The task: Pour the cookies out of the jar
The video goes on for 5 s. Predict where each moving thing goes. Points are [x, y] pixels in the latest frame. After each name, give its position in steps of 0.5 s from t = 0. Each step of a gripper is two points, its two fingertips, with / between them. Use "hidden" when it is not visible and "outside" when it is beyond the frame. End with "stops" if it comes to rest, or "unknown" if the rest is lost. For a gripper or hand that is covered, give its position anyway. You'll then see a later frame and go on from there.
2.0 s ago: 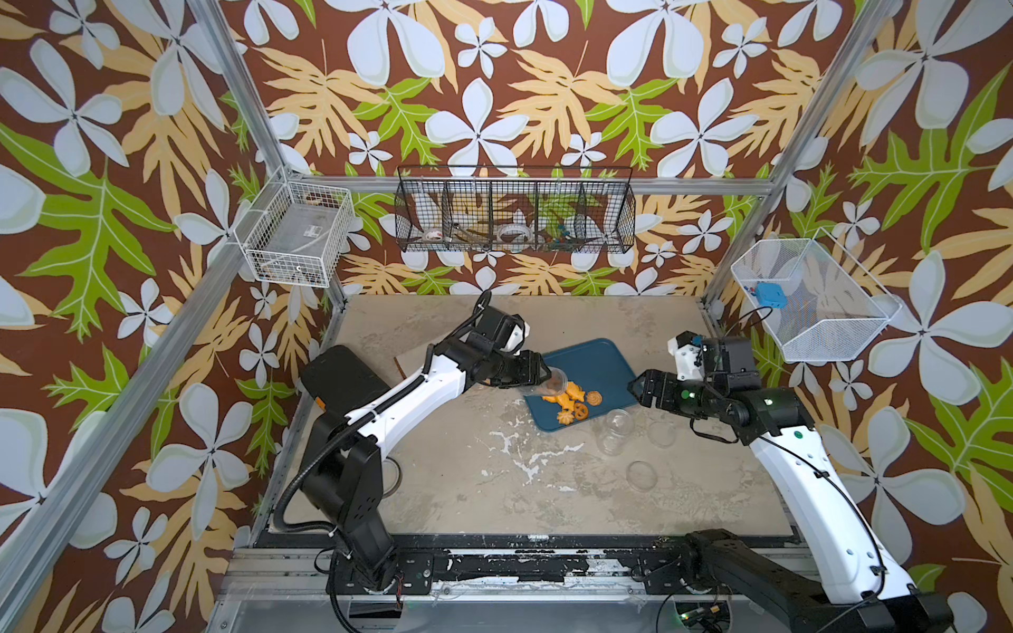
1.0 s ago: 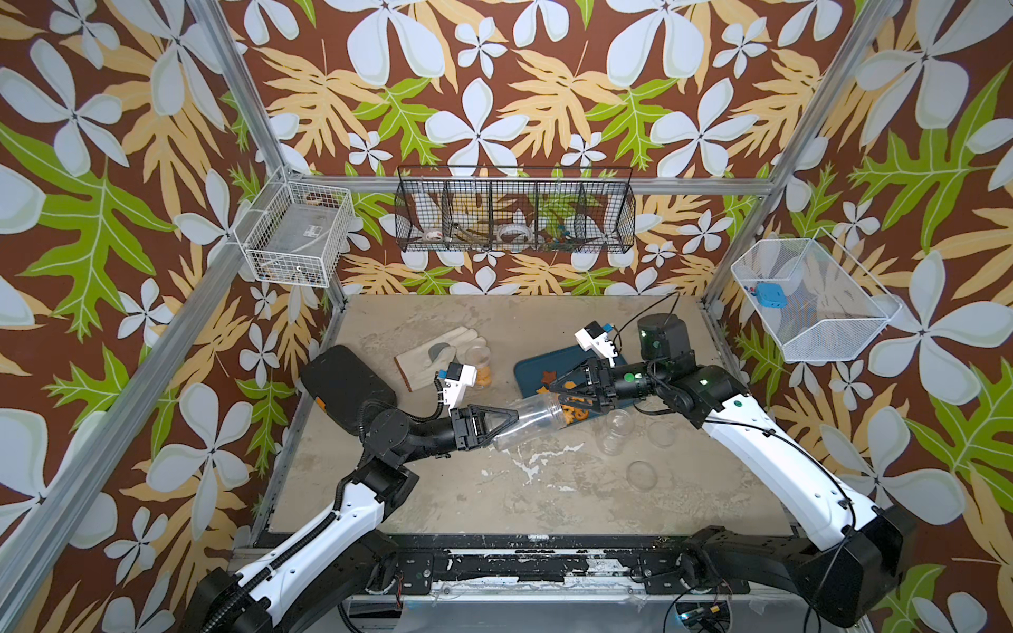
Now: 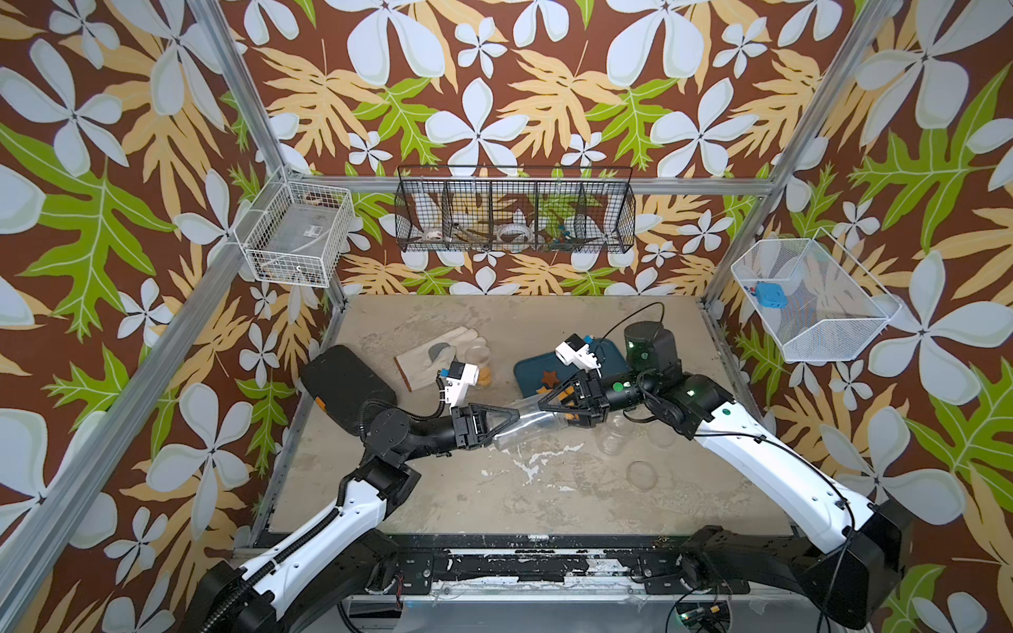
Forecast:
empty clear plastic jar: [527, 421] [527, 421] [533, 424] [563, 418] [578, 427] stops
robot's left gripper: [519, 417]/[517, 414] [520, 419]/[518, 415] [513, 420]/[516, 412] [463, 431]/[487, 416] [460, 433]/[488, 420] [460, 434]/[487, 422] [458, 425]/[488, 412] [449, 388]/[485, 375] [452, 365]/[490, 362] [439, 395]/[477, 392] [420, 439]/[454, 423]
robot's right gripper: [540, 405]/[543, 417] [540, 408]/[543, 418] [548, 409]/[552, 418] [558, 423]/[576, 421] [570, 433]/[591, 424] [568, 439]/[593, 426] [561, 424]/[591, 409] [548, 397]/[580, 385] [540, 394]/[571, 386] [519, 390]/[549, 384] [470, 369]/[502, 356]

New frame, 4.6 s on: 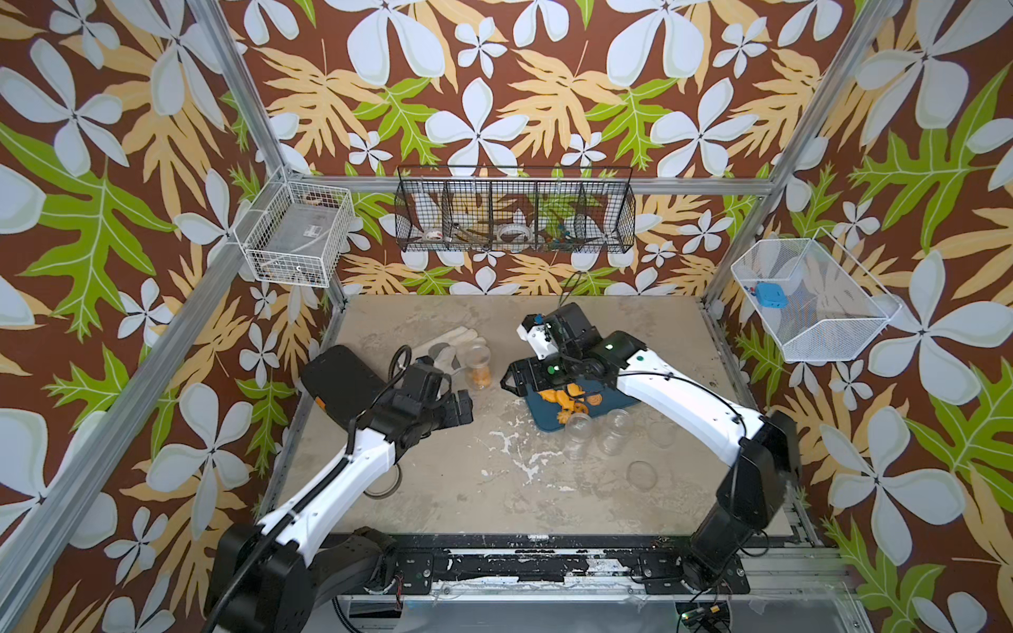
clear plastic cookie jar: [478, 366] [478, 366] [478, 366] [481, 362] [489, 353] [539, 377] [574, 384] [565, 369] [558, 373] stops
clear jar lid: [476, 354] hidden hidden hidden hidden hidden [600, 373] [593, 357] [585, 360] stops
orange cookies: [481, 377] [481, 377] [481, 377] [483, 373] [488, 364] [534, 384] [564, 390] [554, 377] [547, 383] stops
robot's left gripper: [434, 413]/[472, 405] [419, 444]/[453, 428] [417, 455]/[452, 441] [417, 462]/[454, 451] [422, 457]/[458, 448] [462, 426]/[488, 415] [526, 400]/[532, 384] [538, 383]/[540, 367] [549, 382]/[550, 367] [549, 384]/[549, 369] [548, 385]/[546, 374]
robot's right gripper: [502, 385]/[534, 377] [467, 373]/[497, 358] [463, 373]/[493, 358] [463, 361]/[486, 352] [470, 347]/[491, 341] [548, 348]/[566, 352] [582, 358]/[590, 371] [570, 341]/[574, 354] [563, 348]/[566, 362] stops

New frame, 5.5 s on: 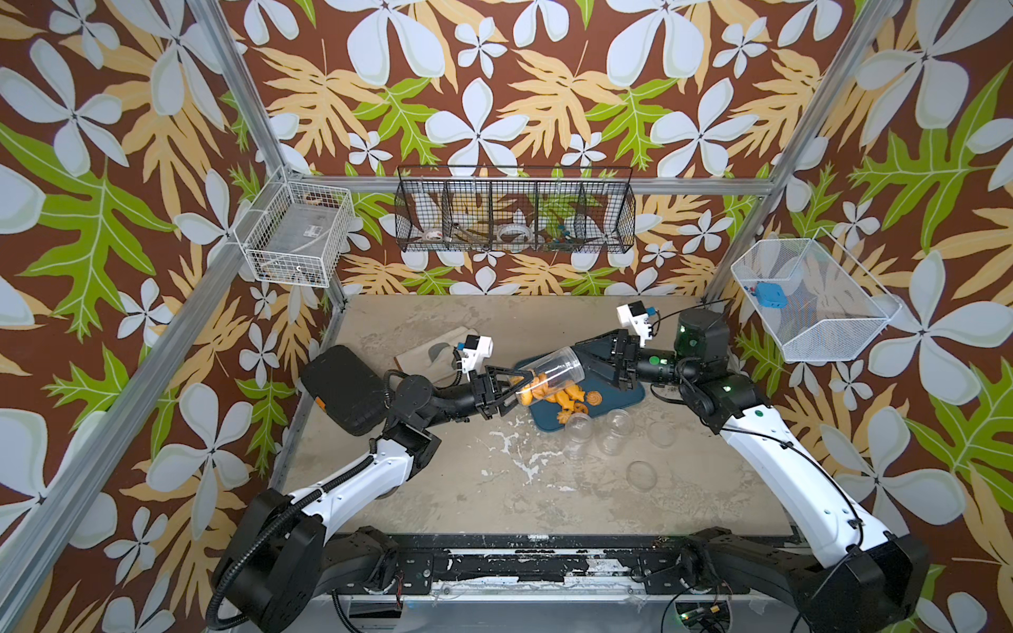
clear plastic cookie jar: [548, 377] [539, 402] [533, 422] [532, 424] [531, 426] [530, 426] [529, 426] [527, 423] [523, 416] [520, 409] [518, 406]
clear jar lid: [575, 364] [568, 394] [562, 417] [561, 420] [561, 421] [560, 422] [559, 423] [557, 418] [552, 408] [547, 397] [545, 392]
orange cookies: [535, 389] [528, 410] [522, 426] [521, 429] [520, 430] [519, 430] [519, 430] [518, 428] [515, 422] [512, 417] [510, 414]
robot's left gripper: [533, 386]/[532, 376] [518, 417]/[521, 416] [515, 422]/[516, 424] [514, 425]/[514, 427] [512, 427]/[513, 429] [512, 428]/[513, 430] [512, 428]/[512, 430] [513, 425]/[513, 429] [513, 423]/[513, 428] [510, 419]/[509, 415] [506, 416]/[503, 408]
robot's right gripper: [575, 348]/[582, 366] [561, 388]/[565, 404] [563, 402]/[564, 417] [557, 411]/[559, 427] [557, 409]/[558, 423] [557, 413]/[557, 426] [556, 416]/[556, 430] [553, 416]/[553, 428] [551, 413]/[551, 424] [541, 393]/[541, 399] [542, 397]/[538, 391]

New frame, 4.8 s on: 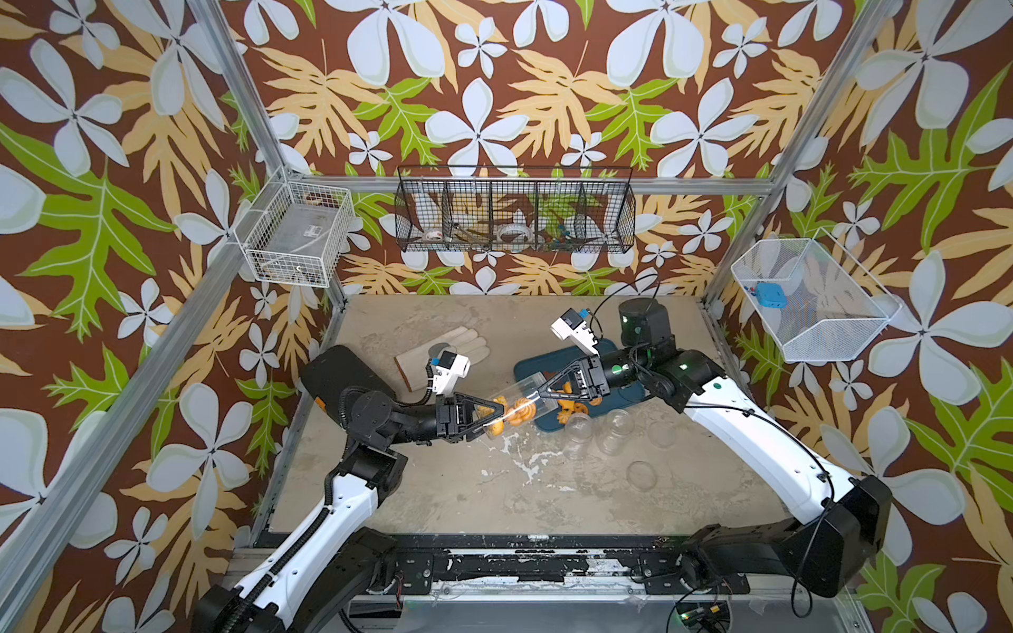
clear plastic cookie jar: [518, 405] [518, 408] [517, 417] [511, 401] [494, 410] [491, 418] [491, 419] [495, 423] [501, 428] [506, 432] [506, 442]
clear jar lid: [544, 391] [546, 395] [547, 407] [538, 390] [525, 397] [525, 408] [526, 410] [530, 415] [537, 421] [543, 427] [549, 423]
orange cookies: [510, 413] [510, 418] [509, 424] [501, 406] [486, 413] [488, 421] [489, 423] [493, 427] [498, 433] [503, 438] [505, 448]
robot's left gripper: [505, 416]/[503, 409] [506, 419]/[503, 411] [505, 431]/[504, 416] [490, 407]/[498, 414] [475, 403]/[488, 433] [477, 408]/[488, 442] [479, 410]/[488, 445] [487, 416]/[492, 449] [490, 420]/[494, 451] stops
robot's right gripper: [539, 393]/[537, 392] [544, 405]/[539, 392] [549, 415]/[536, 374] [570, 339]/[579, 340] [543, 387]/[549, 406] [520, 402]/[526, 417] [519, 410]/[524, 421] [528, 422]/[527, 416] [534, 435]/[528, 406] [542, 442]/[536, 407] [544, 442]/[539, 407]

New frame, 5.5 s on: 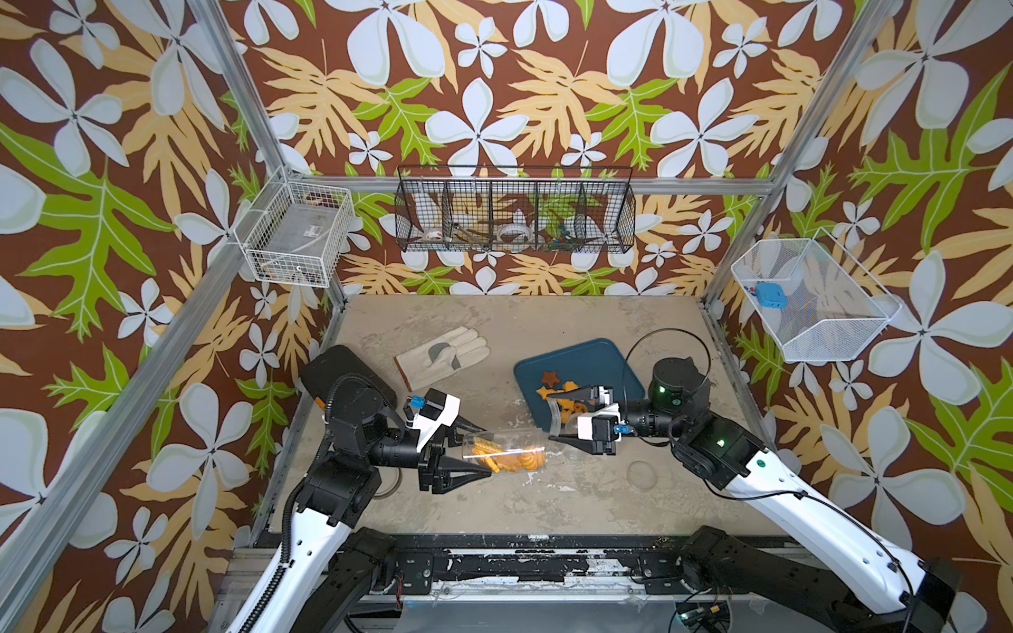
clear plastic cookie jar: [506, 453] [508, 447] [508, 437] [510, 420] [513, 410] [513, 405] [522, 398] [530, 391] [535, 389] stops
clear jar lid: [556, 418] [565, 396] [579, 379] [601, 449] [611, 508] stops
orange cookies: [506, 457] [508, 452] [508, 443] [511, 425] [513, 415] [513, 409] [523, 403] [533, 396] [540, 394] [546, 392] [553, 393]
robot's left gripper: [493, 438]/[491, 471] [493, 444]/[490, 476] [495, 427]/[496, 457] [498, 408]/[502, 436] [498, 401]/[503, 429] [497, 397]/[504, 424] [512, 393]/[520, 415] [520, 390]/[531, 404] [523, 390]/[537, 397] [527, 394]/[545, 395] [531, 388]/[550, 388]
robot's right gripper: [549, 434]/[548, 400] [553, 419]/[555, 386] [569, 388]/[582, 367] [594, 478]/[611, 469] [596, 498]/[615, 494] [591, 486]/[621, 481] [597, 452]/[626, 448] [601, 435]/[631, 433] stops

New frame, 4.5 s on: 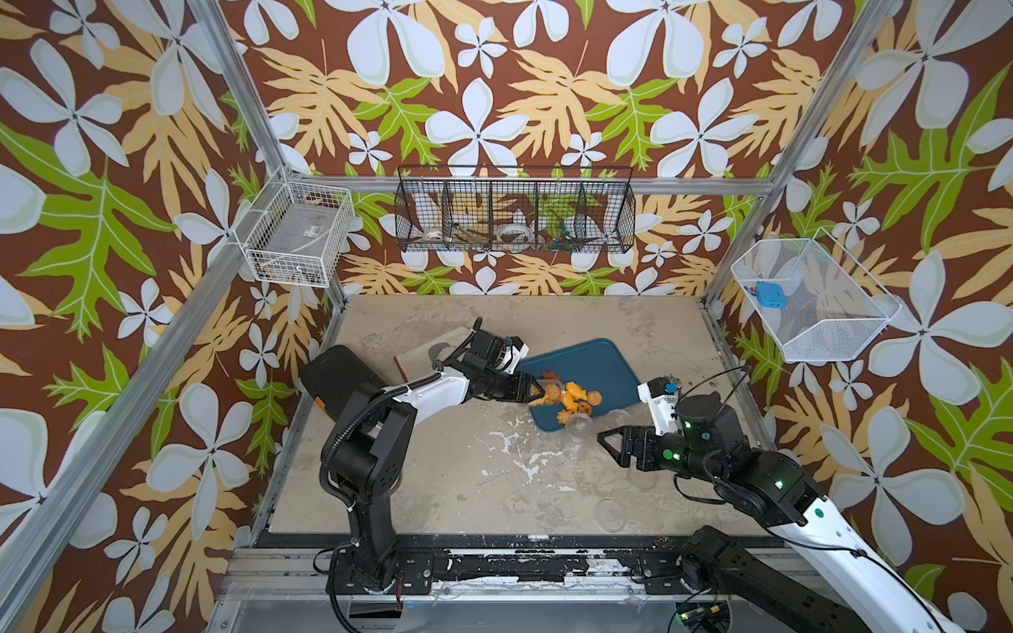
clear plastic cookie jar: [537, 386] [541, 385] [542, 387] [546, 384] [545, 383] [543, 379] [537, 371] [540, 372] [533, 366] [521, 385] [515, 417]
robot's left gripper: [527, 394]/[545, 395] [531, 388]/[550, 388] [530, 392]/[548, 393] [533, 391]/[552, 393] [530, 388]/[550, 390] [531, 378]/[552, 382] [525, 374]/[547, 378] [526, 374]/[547, 378] [519, 367]/[539, 370] [497, 387]/[513, 396] [497, 416]/[505, 435]
robot's right gripper: [598, 437]/[627, 436] [599, 437]/[627, 437] [596, 437]/[624, 437] [595, 436]/[623, 435] [593, 437]/[621, 435] [592, 437]/[621, 435] [593, 437]/[621, 435] [591, 435]/[618, 433] [590, 413]/[619, 412] [581, 360]/[607, 364] [565, 375]/[573, 387]

